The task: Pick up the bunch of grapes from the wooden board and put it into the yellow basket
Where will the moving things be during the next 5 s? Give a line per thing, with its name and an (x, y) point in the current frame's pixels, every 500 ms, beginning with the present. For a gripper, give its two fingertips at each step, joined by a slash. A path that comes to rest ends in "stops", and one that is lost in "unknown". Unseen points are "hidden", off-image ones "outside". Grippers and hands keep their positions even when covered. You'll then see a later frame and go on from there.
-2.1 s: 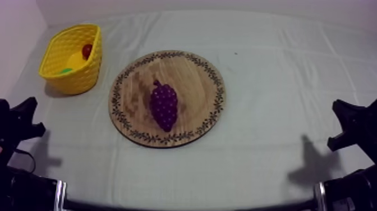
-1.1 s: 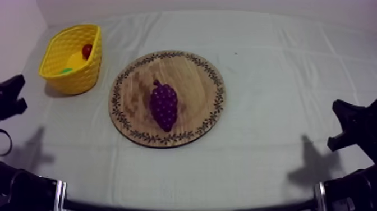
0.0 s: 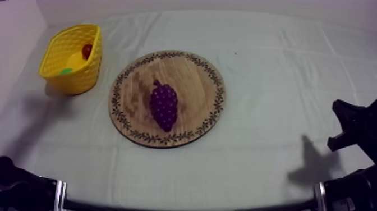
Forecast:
purple bunch of grapes: (164, 107) (164, 107) (164, 107) (164, 107) (164, 107) (164, 107) (164, 107) (164, 107) (162, 105) (150, 99) (97, 71)
robot's left gripper: outside outside (154, 36)/(156, 36) (138, 45)/(165, 47) (125, 53)/(170, 47) (123, 78)/(166, 80) (136, 94)/(177, 98) (147, 100)/(184, 106) (156, 100)/(181, 104) (145, 89)/(170, 93) (88, 67)/(113, 72)

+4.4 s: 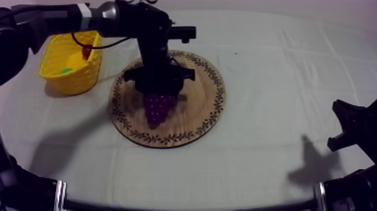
purple bunch of grapes: (159, 104) (110, 79) (58, 43) (61, 30) (67, 44) (73, 57) (76, 62) stops
robot's left gripper: (150, 93)/(175, 98) (103, 71)/(128, 77) (54, 31)/(78, 32) (58, 26)/(80, 22) (58, 38)/(83, 34) (49, 32)/(77, 24) (28, 22)/(40, 17) (11, 35)/(19, 31) (15, 75)/(22, 73) (28, 101)/(34, 101) (29, 103)/(31, 103)

